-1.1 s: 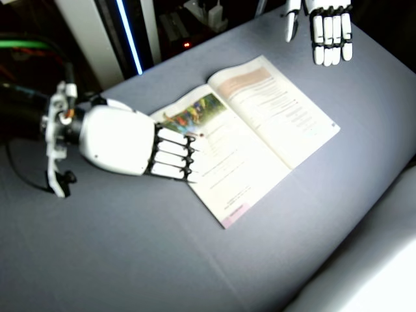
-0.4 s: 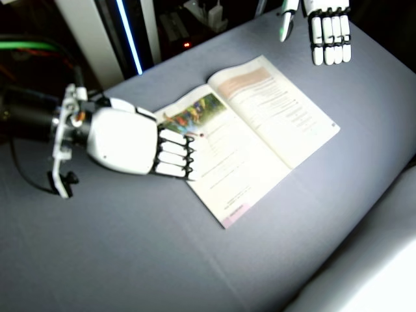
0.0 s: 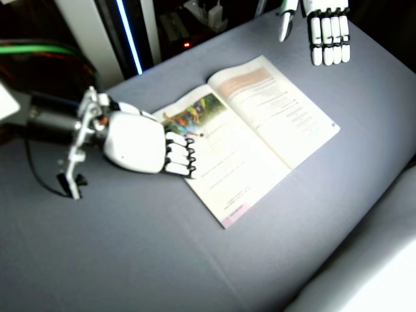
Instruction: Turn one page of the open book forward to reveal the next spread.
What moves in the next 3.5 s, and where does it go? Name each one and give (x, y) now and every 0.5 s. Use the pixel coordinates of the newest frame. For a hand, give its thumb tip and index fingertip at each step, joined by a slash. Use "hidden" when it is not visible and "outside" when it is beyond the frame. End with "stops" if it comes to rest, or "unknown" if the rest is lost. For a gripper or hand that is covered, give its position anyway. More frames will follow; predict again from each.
printed book page: (216, 151) (223, 146) (239, 133) (256, 123) (272, 114) (270, 103) (273, 103) (268, 109)
left robot hand: (162, 125)/(198, 143) (166, 123)/(201, 139) (202, 109)/(232, 117) (226, 83)/(251, 89) (250, 58)/(270, 60) outside outside (270, 5)/(308, 4)
right robot hand: (281, 41)/(317, 64) (281, 41)/(318, 64) (283, 41)/(320, 64) (295, 37)/(337, 57) (307, 33)/(354, 51) (308, 32)/(355, 51) (311, 34)/(355, 51) (305, 32)/(351, 51)

